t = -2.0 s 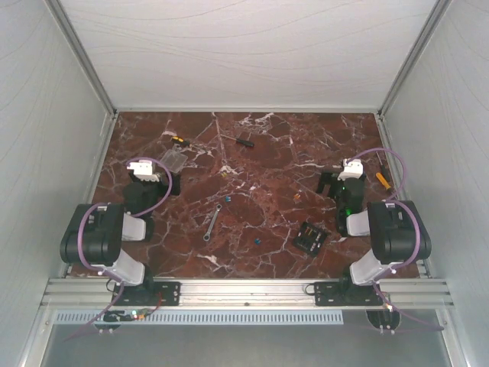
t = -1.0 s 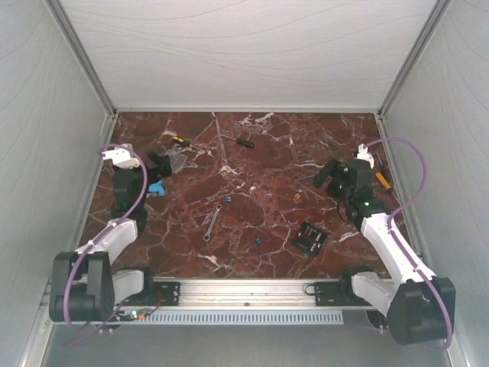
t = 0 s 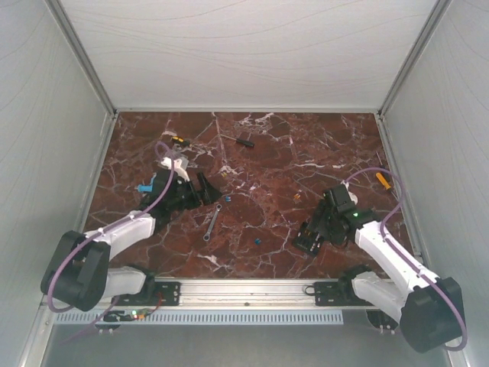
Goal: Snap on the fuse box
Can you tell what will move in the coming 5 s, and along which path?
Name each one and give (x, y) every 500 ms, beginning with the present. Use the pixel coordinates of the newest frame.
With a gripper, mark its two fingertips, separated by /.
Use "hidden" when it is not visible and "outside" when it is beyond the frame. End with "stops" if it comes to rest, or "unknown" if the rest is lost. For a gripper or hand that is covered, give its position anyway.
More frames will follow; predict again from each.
black fuse box: (310, 239) (296, 241) (291, 242) (291, 242) (282, 233) (273, 222) (268, 215) (265, 211) stops
right gripper: (309, 229)/(322, 239) (293, 226)/(309, 232) (280, 232)/(297, 233) (279, 242)/(294, 241) (273, 237)/(285, 235) (270, 219)/(282, 218) (282, 194)/(295, 195) (286, 182)/(302, 184) (282, 189)/(300, 191) (285, 196)/(302, 198) (286, 198)/(302, 198)

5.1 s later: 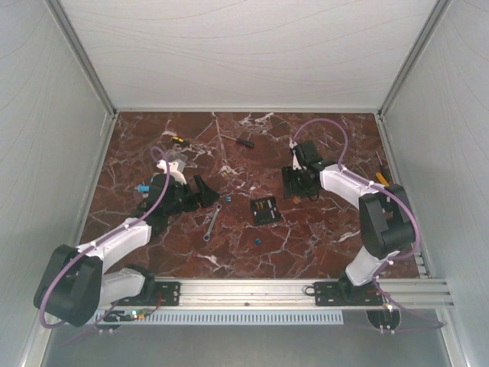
orange blade fuse: (296, 200) (296, 200) (296, 200) (294, 200) (294, 200) hidden hidden hidden hidden hidden (261, 186)
left gripper: (219, 196)/(197, 176) (223, 199)/(202, 178) (224, 199)/(203, 179) (224, 199)/(203, 179) (224, 199)/(203, 179) (226, 200)/(204, 180) (228, 201)/(205, 180) (230, 202)/(206, 181) (247, 206)/(231, 193) (259, 198)/(249, 190) (264, 190)/(257, 185)
right gripper: (287, 197)/(301, 196) (287, 198)/(301, 195) (286, 203)/(300, 200) (286, 204)/(298, 201) (287, 200)/(297, 199) (288, 199)/(296, 198) (289, 198)/(295, 198) (290, 197)/(294, 197) (274, 183)/(277, 186) (265, 181)/(268, 184) (260, 182)/(262, 186)

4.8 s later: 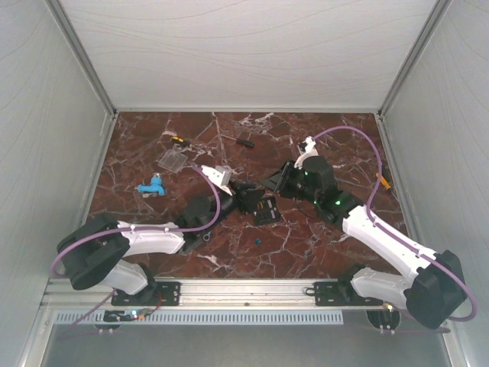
orange blade fuse: (261, 186) hidden hidden (249, 180) (244, 193) (243, 198) (242, 198) (242, 198) hidden hidden hidden
left gripper: (264, 192)/(257, 185) (263, 189)/(258, 185) (259, 186)/(257, 184) (251, 185)/(248, 183) (244, 197)/(242, 193) (243, 201)/(240, 198) (242, 202)/(240, 199) (244, 204)/(240, 199) (247, 206)/(243, 200) (250, 207)/(245, 201) (252, 212)/(248, 205)
right gripper: (261, 182)/(264, 186) (258, 183)/(260, 186) (257, 181)/(260, 186) (256, 181)/(258, 186) (255, 183)/(253, 189) (248, 188)/(247, 195) (244, 194)/(243, 199) (247, 198)/(248, 200) (258, 200)/(259, 202) (268, 203)/(271, 203) (270, 203)/(273, 203)

